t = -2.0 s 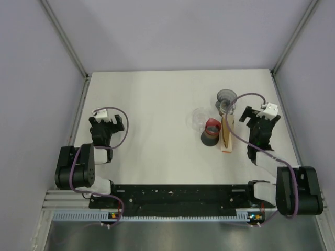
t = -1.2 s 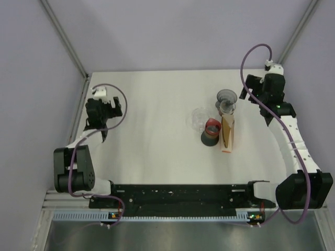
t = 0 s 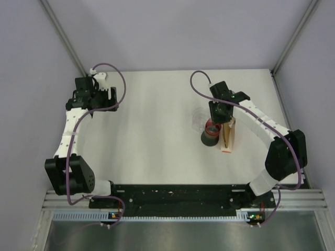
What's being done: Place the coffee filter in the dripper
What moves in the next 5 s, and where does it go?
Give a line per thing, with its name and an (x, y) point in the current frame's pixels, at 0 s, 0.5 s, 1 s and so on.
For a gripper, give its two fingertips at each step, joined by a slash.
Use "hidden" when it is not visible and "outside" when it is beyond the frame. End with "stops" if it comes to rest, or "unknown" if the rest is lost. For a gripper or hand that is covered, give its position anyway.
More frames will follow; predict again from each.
red-rimmed glass carafe: (211, 132) (195, 131) (180, 129) (173, 125) stops
smoky grey dripper: hidden hidden (226, 99) (226, 99) (226, 99) (224, 99) (223, 93) (220, 73) (201, 69) (196, 72) (191, 75)
robot's left gripper: (104, 105)/(118, 106) (104, 106)/(118, 106) (104, 106)/(118, 106) (104, 106)/(118, 107) (104, 106)/(118, 107) (103, 107)/(117, 108) (102, 107)/(117, 108) (108, 108)/(119, 109) (165, 86)/(175, 98) (176, 86)/(183, 96) (178, 87)/(180, 89)
robot's right gripper: (214, 123)/(219, 123) (213, 127)/(214, 127) (187, 126)/(187, 126) (176, 119)/(182, 117) (203, 81)/(219, 80) (229, 98)/(242, 101) (231, 98)/(231, 98) (229, 74)/(230, 75) (205, 77)/(206, 78) (199, 81)/(199, 81) (195, 83)/(195, 83)

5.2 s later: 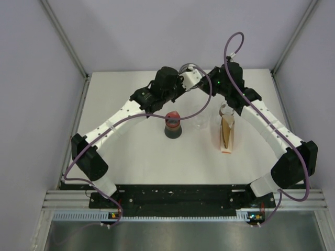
smoky grey dripper: (189, 77) (180, 100) (174, 111) stops
robot's left gripper: (177, 86)/(178, 88) (162, 103)/(163, 105) (162, 117)/(163, 118) (161, 118)/(162, 120) (161, 118)/(162, 120) (160, 116)/(163, 123) (151, 107)/(159, 121) (144, 109)/(155, 122) stops
robot's right gripper: (194, 83)/(195, 84) (196, 84)/(210, 87) (202, 89)/(215, 92) (202, 89)/(215, 92) (202, 92)/(216, 94) (202, 92)/(217, 94) (221, 119)/(229, 119) (227, 138)/(230, 138) (225, 133)/(228, 133) stops

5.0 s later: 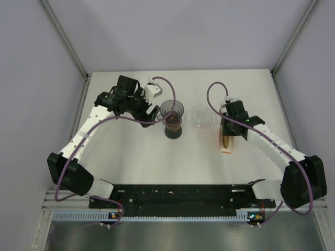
brown paper coffee filter: (226, 132) (228, 131) (230, 130) (232, 129) (232, 129) (232, 129) (232, 128) (232, 123) (224, 108) (202, 97) (187, 98)
orange and white filter box: (227, 133) (230, 132) (232, 132) (234, 131) stops
robot's left gripper: (144, 111)/(154, 123) (144, 111)/(154, 123) (144, 111)/(154, 123) (144, 111)/(154, 123) (144, 111)/(154, 124) (143, 111)/(154, 124) (143, 112)/(153, 124) (143, 109)/(154, 122) (144, 102)/(155, 115) (143, 89)/(158, 97) (161, 100)/(171, 99)
robot's right gripper: (224, 132)/(227, 132) (224, 131)/(227, 131) (229, 131)/(230, 132) (231, 134)/(234, 134) (233, 135)/(236, 135) (233, 136)/(235, 136) (235, 133)/(235, 133) (238, 128)/(238, 128) (229, 109)/(229, 109) (207, 105)/(207, 104) (191, 95)/(191, 95)

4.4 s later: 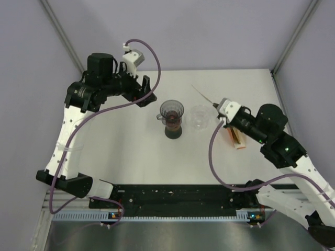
brown paper coffee filter: (205, 97) (190, 98) (177, 99) (175, 100) (171, 99) (167, 98) (168, 95) (177, 87) (179, 80) (176, 80) (167, 81)
robot's left gripper: (141, 88)/(156, 98) (158, 99)/(169, 99) (171, 100)/(171, 100) (165, 96)/(165, 96) (159, 95)/(159, 95) (158, 97)/(158, 97) (152, 93)/(160, 98) (143, 79)/(152, 86) (153, 81)/(166, 91) (153, 79)/(166, 87) (146, 74)/(158, 75)
robot's right gripper: (213, 103)/(214, 103) (192, 96)/(192, 96) (185, 95)/(185, 95) (193, 103)/(211, 84) (178, 113)/(187, 101) (171, 108)/(171, 102) (170, 101)/(170, 101) (184, 88)/(184, 88) (181, 85)/(181, 85) (184, 84)/(184, 84) (181, 87)/(181, 87)

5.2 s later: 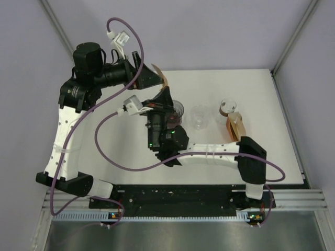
brown paper coffee filter: (161, 77) (159, 80) (157, 82) (161, 94) (167, 103) (171, 102) (174, 101) (174, 101) (175, 101) (178, 103) (182, 105)
robot's left gripper: (153, 80)/(163, 79) (155, 83)/(161, 83) (153, 81)/(153, 81) (160, 102)/(160, 102) (161, 110)/(161, 110) (158, 103)/(162, 116) (152, 107)/(153, 111) (157, 110)/(157, 110) (157, 110)/(157, 110) (153, 100)/(155, 105) (147, 106)/(149, 131)
robot's right gripper: (166, 86)/(166, 86) (162, 88)/(162, 88) (153, 98)/(168, 81) (175, 96)/(181, 76) (170, 116)/(167, 105) (167, 112)/(167, 111) (175, 108)/(175, 108) (175, 108)/(175, 108) (175, 108)/(175, 108) (175, 109)/(175, 109) (182, 112)/(182, 112)

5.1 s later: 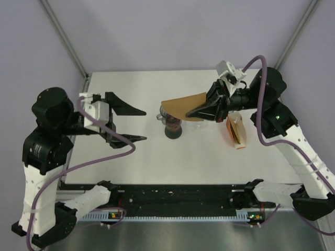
brown paper coffee filter: (186, 107) (185, 110) (185, 112) (185, 109) (184, 109) (184, 108) (183, 107) (183, 106) (181, 102) (179, 99) (175, 100)
robot's left gripper: (147, 112)/(148, 134) (164, 104)/(163, 112) (163, 109)/(161, 118) (162, 110)/(162, 114) (163, 112)/(163, 112) (163, 109)/(163, 109) (163, 111)/(163, 111) (163, 108)/(163, 111) (163, 104)/(163, 108) (163, 99)/(163, 103) (163, 97)/(164, 103)
robot's right gripper: (185, 114)/(185, 114) (183, 120)/(183, 120) (183, 117)/(183, 117) (183, 116)/(183, 115) (182, 115)/(182, 115) (182, 113)/(182, 113) (180, 111)/(180, 111) (180, 110)/(180, 109) (179, 108)/(179, 108) (177, 107)/(177, 107) (173, 107)/(173, 107)

